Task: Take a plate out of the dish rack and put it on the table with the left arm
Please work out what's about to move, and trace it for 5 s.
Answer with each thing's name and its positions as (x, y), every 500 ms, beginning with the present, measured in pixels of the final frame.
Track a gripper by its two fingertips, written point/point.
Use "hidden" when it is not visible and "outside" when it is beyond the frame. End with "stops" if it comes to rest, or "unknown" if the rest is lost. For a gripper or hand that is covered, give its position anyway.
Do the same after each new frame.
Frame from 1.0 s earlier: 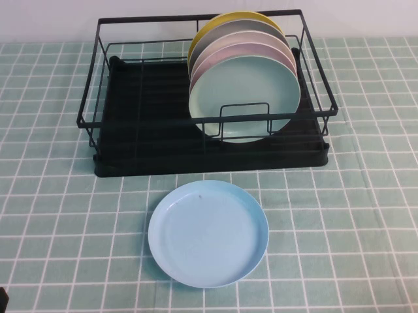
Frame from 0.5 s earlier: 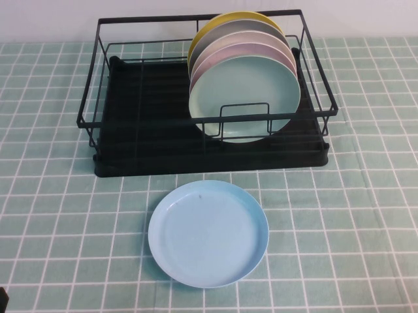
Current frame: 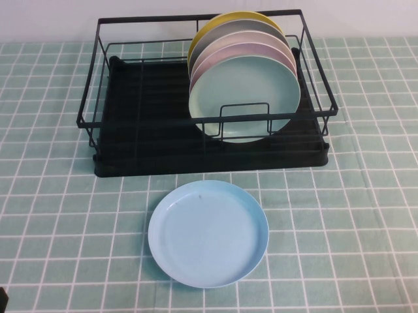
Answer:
pale green plate: (244, 99) (244, 99) (244, 99) (244, 99) (244, 99) (244, 99) (244, 99) (244, 99) (246, 92) (249, 75) (247, 47)
left gripper: outside outside (10, 265)/(2, 309) (28, 190)/(22, 230) (60, 128)/(53, 160) (126, 112)/(118, 143) (202, 85)/(190, 114) (235, 67)/(222, 88) (235, 67)/(222, 90) (229, 49)/(217, 79) (214, 12)/(197, 43)

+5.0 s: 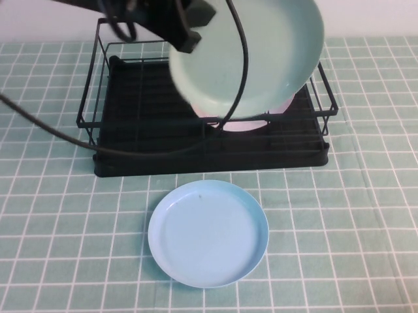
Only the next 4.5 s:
pale green plate: (247, 47) (209, 137) (208, 215) (210, 222) (210, 229) (210, 235) stops
left gripper: (214, 12)/(197, 43) (167, 94)/(171, 108) (166, 189)/(173, 192) (160, 202)/(167, 204) (137, 194)/(147, 205) (110, 191)/(121, 214) (64, 215)/(77, 259) (27, 234)/(41, 295) outside outside

